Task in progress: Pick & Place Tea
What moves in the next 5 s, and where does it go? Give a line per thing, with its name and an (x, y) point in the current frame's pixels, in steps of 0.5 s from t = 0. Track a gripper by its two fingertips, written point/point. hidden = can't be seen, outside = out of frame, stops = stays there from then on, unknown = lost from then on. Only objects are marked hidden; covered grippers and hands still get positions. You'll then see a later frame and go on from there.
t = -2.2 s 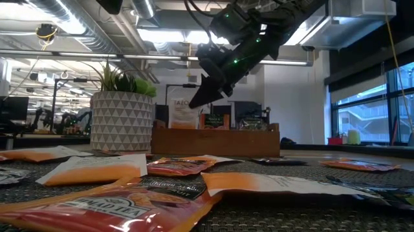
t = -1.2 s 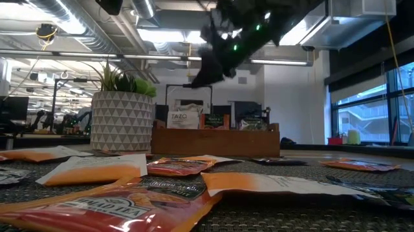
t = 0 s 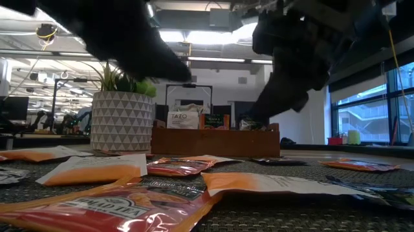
white and orange Tazo tea packet: (207, 159) (208, 159) (211, 159) (215, 159) (214, 157) (213, 155) (212, 152) (211, 148) (212, 148) (214, 151) (217, 154)
red Ahmad tea packet: (215, 131) (215, 131) (215, 131) (215, 131) (215, 135) (215, 138) stops
white and orange Tazo tea packet: (96, 170) (96, 170) (96, 170) (102, 171) (94, 172) (87, 173) stops
robot's left gripper: (191, 83)/(189, 80) (203, 137)/(204, 137) (193, 157)/(194, 157) (192, 166)/(193, 167) (189, 168)/(190, 169) (188, 169)/(189, 170) stops
robot's right gripper: (253, 115)/(253, 119) (232, 109)/(238, 121) (224, 127)/(233, 138) (227, 153)/(238, 161) (228, 153)/(238, 164) (227, 147)/(235, 161) (207, 118)/(210, 130) (220, 133)/(224, 145) (208, 122)/(217, 144) (200, 114)/(207, 133) (221, 137)/(225, 151)

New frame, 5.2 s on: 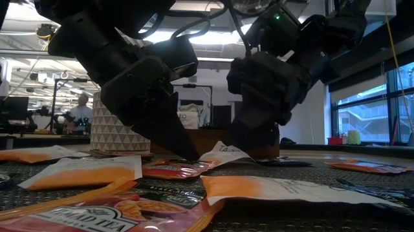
white and orange Tazo tea packet: (219, 155) (219, 155) (215, 151) (209, 102) (219, 78) (237, 76) (236, 72) (227, 63) (208, 43) (204, 43) (204, 48)
red Ahmad tea packet: (175, 169) (175, 169) (171, 171) (165, 171) stops
white and orange Tazo tea packet: (84, 173) (84, 173) (79, 173) (69, 175) stops
robot's left gripper: (187, 171)/(187, 172) (187, 171)/(187, 172) (184, 159)/(183, 160) (186, 32)/(184, 25) (179, 3)/outside outside (199, 0)/outside (208, 25)/outside (209, 37)/(215, 17) (217, 35)/(219, 26) (218, 31)/(218, 31)
robot's right gripper: (224, 145)/(227, 155) (230, 150)/(232, 157) (230, 151)/(230, 152) (225, 89)/(225, 90) (231, 67)/(231, 67) (255, 61)/(254, 62) (250, 58)/(250, 58) (242, 48)/(242, 49) (228, 31)/(228, 31) (225, 33)/(225, 34) (222, 36)/(222, 37)

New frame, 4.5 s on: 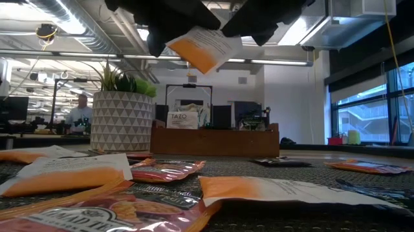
white and orange Tazo tea packet: (204, 43) (204, 48) (201, 46) (185, 38) (182, 47) (184, 48) (187, 50) (192, 61) (189, 97) (185, 113) (183, 118)
robot's left gripper: (217, 35)/(219, 26) (218, 31)/(218, 31) (216, 29)/(216, 29) (182, 12)/(182, 12) (185, 29)/(185, 29) (186, 24)/(186, 24) (185, 24)/(185, 23) (170, 17)/(167, 4) outside outside outside
robot's right gripper: (225, 33)/(225, 34) (222, 36)/(222, 37) (228, 41)/(227, 44) (234, 28)/(229, 39) (197, 18)/(194, 29) (192, 32)/(191, 35) (191, 36)/(191, 37) (199, 56)/(199, 56) (192, 91)/(192, 91) (188, 108)/(188, 108) (187, 113)/(188, 113)

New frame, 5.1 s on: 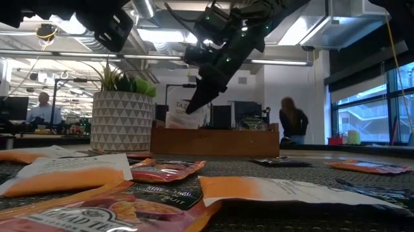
white and orange Tazo tea packet: (183, 119) (181, 128) stops
robot's left gripper: outside outside outside outside (119, 4)/outside (118, 6)/outside (118, 8)/outside (118, 8)/outside (118, 8)/outside (132, 17)/outside (156, 12)/outside
robot's right gripper: (187, 113)/(187, 113) (188, 113)/(189, 112) (195, 103)/(197, 102) (217, 103)/(214, 103) (213, 124)/(212, 122) (213, 130)/(212, 128) (211, 130)/(211, 128) (212, 127)/(213, 123) (207, 124)/(209, 120) (207, 104)/(208, 101) (254, 105)/(254, 107)

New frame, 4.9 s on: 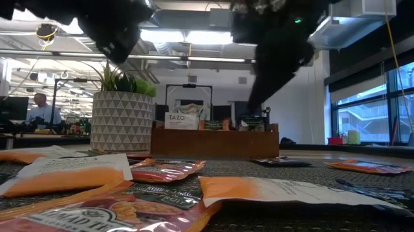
red Ahmad tea packet: (165, 171) (165, 171) (165, 171) (166, 172) (168, 172) (169, 171) (170, 171) (172, 161) (174, 137) (201, 89) (216, 119)
white and orange Tazo tea packet: (69, 175) (69, 175) (67, 173) (66, 171) (69, 169) (74, 168) (77, 168) (74, 171) (59, 180) stops
robot's left gripper: (149, 9)/outside (164, 92)/(147, 70) (135, 174)/(121, 168) (137, 176)/(123, 173) (141, 175)/(129, 173) (142, 175)/(132, 173) (147, 173)/(138, 171) (141, 165)/(130, 162) (152, 60)/(137, 37) (162, 46)/(151, 23) (162, 46)/(152, 24)
robot's right gripper: (250, 110)/(250, 109) (234, 99)/(235, 109) (202, 131)/(207, 142) (193, 152)/(201, 164) (197, 156)/(205, 168) (199, 157)/(208, 169) (203, 161)/(208, 168) (207, 169)/(207, 169) (204, 114)/(204, 114) (219, 78)/(219, 78) (229, 104)/(229, 104)

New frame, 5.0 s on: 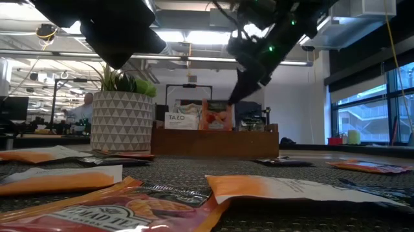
red Ahmad tea packet: (216, 119) (215, 125) (215, 137) (215, 137) (215, 137) (215, 137) hidden hidden hidden hidden hidden
robot's left gripper: (162, 46)/(152, 24) (164, 46)/(154, 23) (166, 46)/(157, 25) (187, 49)/(179, 32) (201, 58)/(198, 45) (251, 80)/(253, 70) (279, 146)/(286, 145) (267, 167)/(275, 168) (265, 170)/(273, 171) stops
robot's right gripper: (229, 104)/(229, 104) (227, 112)/(227, 112) (226, 107)/(228, 107) (234, 93)/(236, 95) (297, 113)/(298, 113) (333, 122)/(334, 123) (290, 124)/(295, 131) (279, 153)/(288, 160) (281, 153)/(287, 160) (280, 142)/(285, 150) (284, 148)/(287, 153)

